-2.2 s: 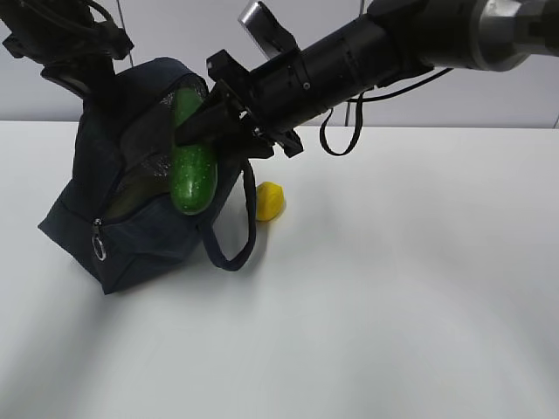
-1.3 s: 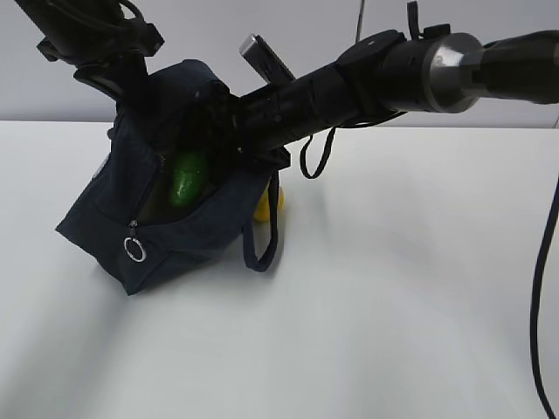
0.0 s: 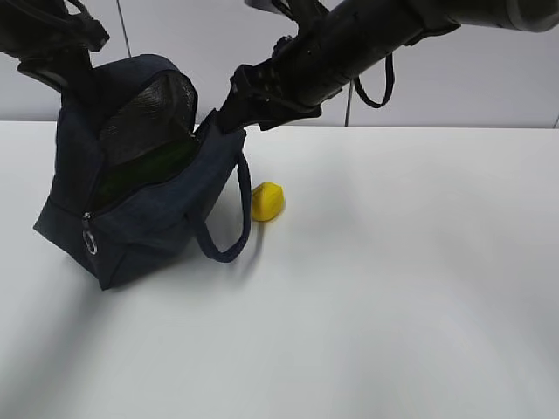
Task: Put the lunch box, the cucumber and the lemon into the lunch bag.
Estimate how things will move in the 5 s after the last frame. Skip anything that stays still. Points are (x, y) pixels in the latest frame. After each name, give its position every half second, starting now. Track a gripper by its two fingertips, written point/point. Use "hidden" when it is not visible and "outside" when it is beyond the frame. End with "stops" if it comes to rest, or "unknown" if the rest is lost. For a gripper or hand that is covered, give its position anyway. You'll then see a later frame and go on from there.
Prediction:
dark blue lunch bag: (138, 176) (109, 173) stops
green cucumber: (147, 172) (118, 166) stops
robot's left gripper: (95, 102)/(97, 102) (63, 99)/(65, 99) (63, 100)/(64, 100) (64, 102)/(66, 102) (67, 102)/(68, 102) (68, 102)/(70, 102) (70, 101)/(72, 101) stops
robot's right gripper: (219, 129)/(253, 126) (239, 130)/(276, 132) (241, 167)/(277, 174) (248, 183)/(284, 192) (246, 192)/(280, 204) (245, 183)/(278, 197) (246, 192)/(277, 207) (247, 195)/(277, 210) (250, 195)/(273, 207) (251, 196)/(272, 207) (249, 204)/(270, 213)

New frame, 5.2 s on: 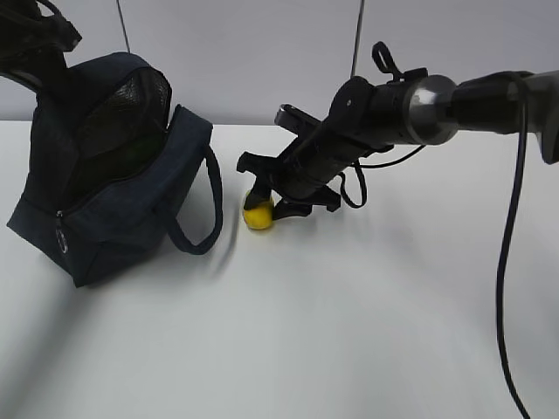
dark blue lunch bag: (107, 174) (107, 174) (107, 174) (117, 173) (134, 172) (133, 172) (133, 172) (131, 172) (131, 172) (132, 172) (143, 169)
yellow lemon: (259, 210) (255, 184) (229, 132) (184, 109) (162, 135) hidden hidden hidden hidden hidden (187, 192)
robot's left gripper: (73, 101)/(75, 101) (73, 101)/(75, 101) (73, 101)/(74, 101) (83, 98)/(84, 98) (111, 100)/(113, 100) (110, 101)/(111, 101) (105, 103)/(106, 103) (102, 103)/(104, 103) (102, 103)/(104, 103) (102, 103)/(104, 103) (116, 100)/(117, 100)
robot's right gripper: (247, 205)/(269, 214) (243, 185)/(266, 192) (228, 124)/(253, 133) (163, 90)/(185, 108) (153, 132)/(177, 148) (146, 127)/(180, 147) (162, 110)/(197, 129) (198, 143)/(233, 156) (186, 154)/(218, 174) (193, 172)/(214, 187) (213, 179)/(215, 180)

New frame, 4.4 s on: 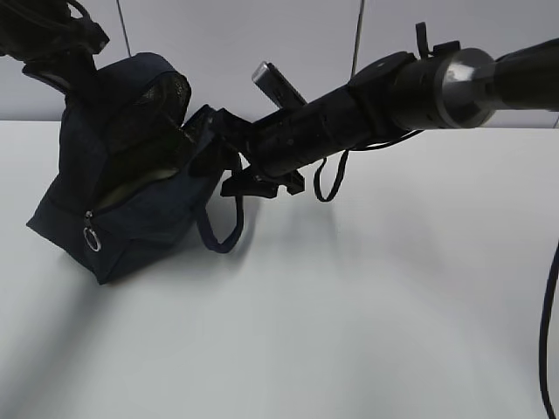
dark blue lunch bag: (131, 172) (134, 172) (187, 155) (233, 167) (260, 176) (288, 186) (277, 193) (273, 195) (272, 196) (276, 202) (282, 203)
yellow lemon: hidden (181, 197) (220, 166) hidden hidden (285, 214) (273, 220) (269, 222) (267, 223) (269, 226) (272, 226)
robot's left gripper: (102, 103)/(104, 103) (111, 101)/(113, 101) (147, 90)/(148, 90) (201, 103)/(202, 102) (237, 151)/(239, 151) (240, 155)/(241, 155) (224, 162)/(226, 162) (217, 165)/(219, 165) (215, 166)/(218, 166) (201, 167)/(225, 166) (195, 156)/(223, 156)
robot's right gripper: (190, 170)/(217, 188) (205, 182)/(208, 185) (248, 140)/(248, 140) (301, 145)/(301, 145) (336, 126)/(336, 126) (340, 129)/(340, 129) (323, 138)/(323, 138) (321, 138)/(321, 138) (313, 139)/(314, 140) (299, 133)/(320, 140) (290, 84)/(312, 93)

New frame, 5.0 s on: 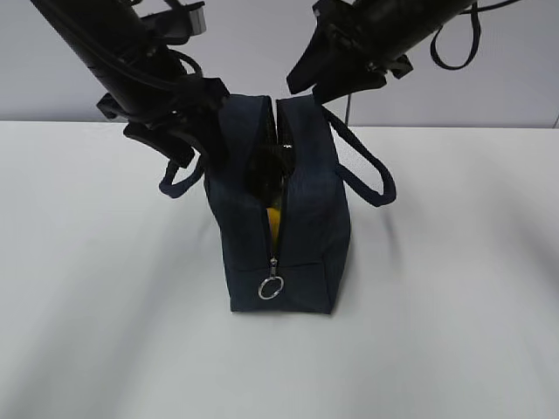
dark blue lunch bag: (279, 203) (318, 203) (317, 203) (316, 203) (315, 203) (315, 203) (315, 203) (315, 203) (311, 206) (317, 203) (325, 196)
robot's left gripper: (196, 159)/(223, 159) (163, 92)/(192, 94) (152, 43)/(183, 45) (126, 80)/(157, 86) (168, 116)/(198, 125) (177, 101)/(199, 105) (212, 144)/(231, 154) (282, 122)/(306, 126) (276, 146)/(299, 149) (294, 145)/(296, 145) (306, 134)/(309, 134)
robot's right gripper: (288, 87)/(310, 97) (317, 38)/(341, 44) outside (401, 10)/(431, 7) (377, 60)/(401, 66) (369, 101)/(393, 104) (378, 219)/(401, 214) (371, 287)/(393, 281) (370, 291)/(391, 284) (361, 304)/(383, 300) (337, 290)/(358, 296)

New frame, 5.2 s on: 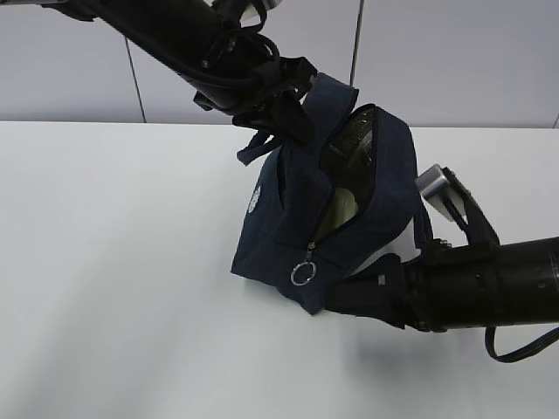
robot's left gripper: (306, 134)/(308, 134) (305, 137)/(307, 136) (301, 139)/(303, 139) (301, 140)/(303, 140) (300, 141)/(302, 141) (300, 142)/(302, 142) (300, 143)/(302, 143) stops
robot's right gripper: (321, 300)/(340, 304) (301, 306)/(316, 310) (308, 321)/(323, 315) (321, 315)/(340, 307) (281, 302)/(307, 298) (254, 305)/(294, 303) (261, 275)/(301, 277) (273, 273)/(294, 275) (279, 286)/(296, 287) (290, 287)/(291, 287) (291, 288)/(291, 288)

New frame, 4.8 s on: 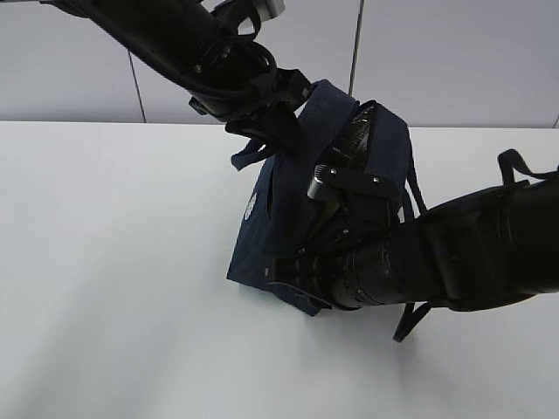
dark blue lunch bag: (321, 198) (317, 199) (309, 199) stops
robot's left gripper: (299, 147)/(301, 147) (295, 149)/(297, 149) (265, 138)/(295, 141) (225, 51)/(257, 60) (150, 96)/(184, 109) (142, 211)/(169, 241) (180, 232)/(198, 267) (208, 225)/(226, 259) (227, 240)/(243, 273) (237, 252)/(251, 280) (242, 251)/(250, 265)
robot's right gripper: (291, 288)/(291, 288) (290, 280)/(290, 280) (288, 280)/(288, 280) (280, 284)/(280, 284) (268, 288)/(268, 288) (263, 290)/(263, 290) stops

